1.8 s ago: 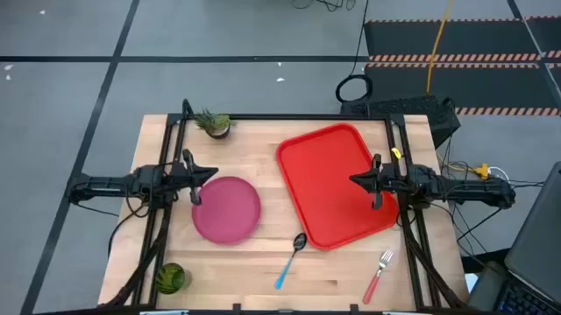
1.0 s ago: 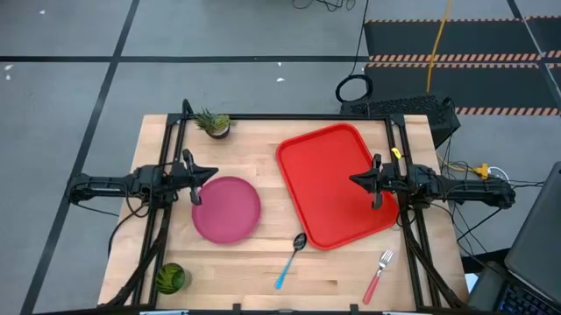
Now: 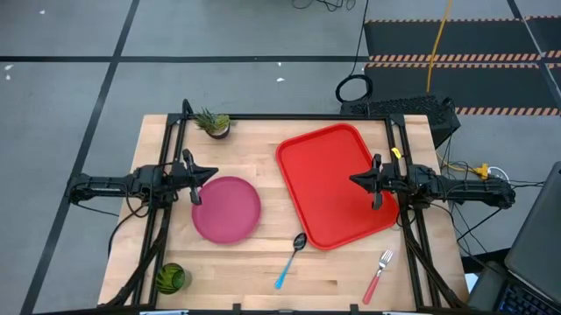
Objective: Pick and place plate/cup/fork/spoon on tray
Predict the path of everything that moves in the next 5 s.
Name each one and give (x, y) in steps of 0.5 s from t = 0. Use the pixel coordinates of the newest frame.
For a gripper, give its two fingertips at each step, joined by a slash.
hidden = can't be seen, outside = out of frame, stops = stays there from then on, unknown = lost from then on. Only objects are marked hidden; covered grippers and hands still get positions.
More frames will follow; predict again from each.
robot's right gripper: (348, 180)/(348, 180) (348, 180)/(348, 180) (348, 180)/(348, 180) (348, 179)/(348, 179) (351, 174)/(351, 174) (334, 167)/(335, 160) (291, 183)/(290, 175) (269, 212)/(266, 204) (261, 222)/(257, 215) stops

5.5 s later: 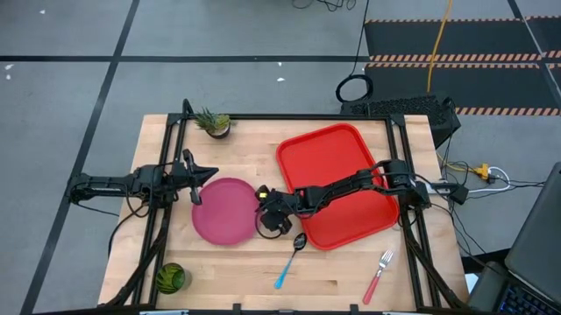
pink plate: (226, 212) (242, 193) (268, 177) (309, 166) (329, 161) (326, 165) stops
robot's right gripper: (258, 216)/(255, 211) (260, 208)/(260, 208) (287, 202)/(287, 202) (319, 184)/(319, 184) (323, 185)/(323, 185) (322, 190)/(322, 190) (321, 192)/(321, 192) (320, 196)/(320, 194) (320, 195)/(321, 191) (330, 183)/(332, 177) (362, 174)/(366, 169)

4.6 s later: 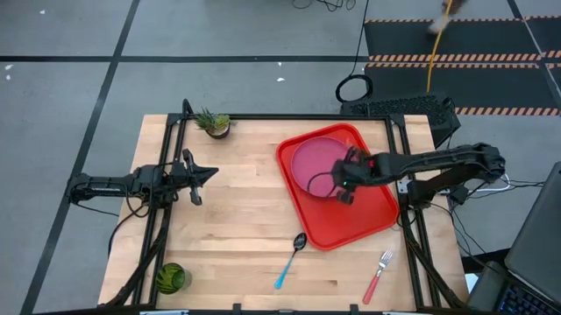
pink plate: (323, 166) (323, 166) (323, 166) (323, 166) (323, 166) (323, 166) (323, 166) (319, 167) (315, 168) (312, 177) (303, 182)
red tray: (337, 186) (337, 186) (337, 186) (337, 186) (337, 186) (337, 186) (337, 186) (333, 186) (329, 186) (327, 193) (320, 195)
robot's right gripper: (341, 177)/(344, 172) (366, 173)/(370, 169) (373, 164)/(377, 160) (371, 161)/(376, 158) (371, 168)/(376, 164) (374, 169)/(378, 166) (372, 169)/(376, 166) (371, 166)/(372, 164) (362, 161)/(364, 160) (357, 162)/(359, 161) (343, 160)/(344, 158)

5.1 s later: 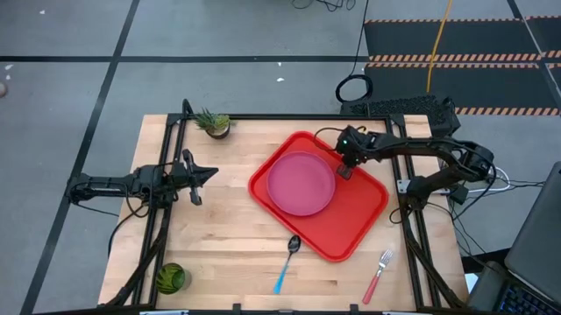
pink plate: (301, 183) (296, 188) (293, 188) (293, 188) (293, 188) (293, 188) (293, 188) (293, 188) (291, 189) (287, 192) (281, 191)
red tray: (318, 195) (314, 197) (311, 195) (310, 195) (310, 195) (310, 195) (310, 195) (310, 195) (309, 195) (304, 194) (298, 191)
robot's right gripper: (341, 159)/(342, 157) (330, 155)/(331, 154) (321, 146)/(321, 144) (358, 166)/(361, 162) (365, 188)/(373, 184) (368, 197)/(379, 194) (368, 203)/(379, 202) (364, 203)/(374, 201) (364, 200)/(373, 195) (360, 192)/(368, 186) (351, 183)/(358, 176)

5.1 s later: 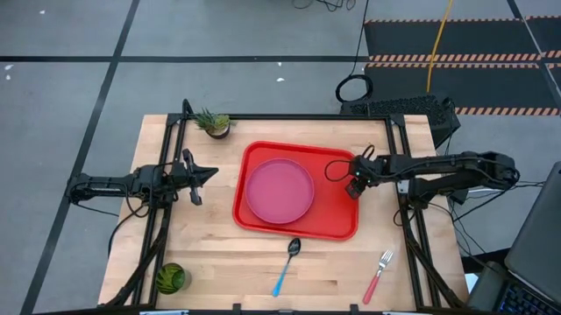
robot's right gripper: (351, 184)/(358, 177) (346, 184)/(352, 176) (346, 184)/(354, 177) (349, 184)/(358, 179) (349, 184)/(358, 180) (348, 182)/(358, 177) (343, 177)/(351, 172) (318, 174)/(318, 163) (304, 193)/(301, 179) (300, 199)/(297, 186) (301, 191)/(299, 178)

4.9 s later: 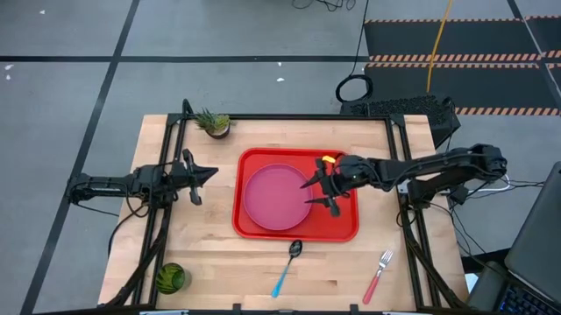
robot's left gripper: (218, 170)/(218, 170) (216, 168)/(216, 168) (212, 175)/(212, 178) (218, 203)/(215, 207) (203, 238)/(199, 241) (184, 258)/(179, 259) (178, 269)/(173, 271) (183, 273)/(178, 277) (187, 274)/(183, 278) (187, 268)/(179, 275) (193, 263)/(184, 272)
robot's right gripper: (303, 199)/(300, 186) (298, 170)/(300, 156) (300, 171)/(301, 158) (300, 161)/(304, 149) (303, 154)/(308, 144) (301, 168)/(306, 158) (301, 171)/(305, 161) (301, 168)/(305, 157) stops

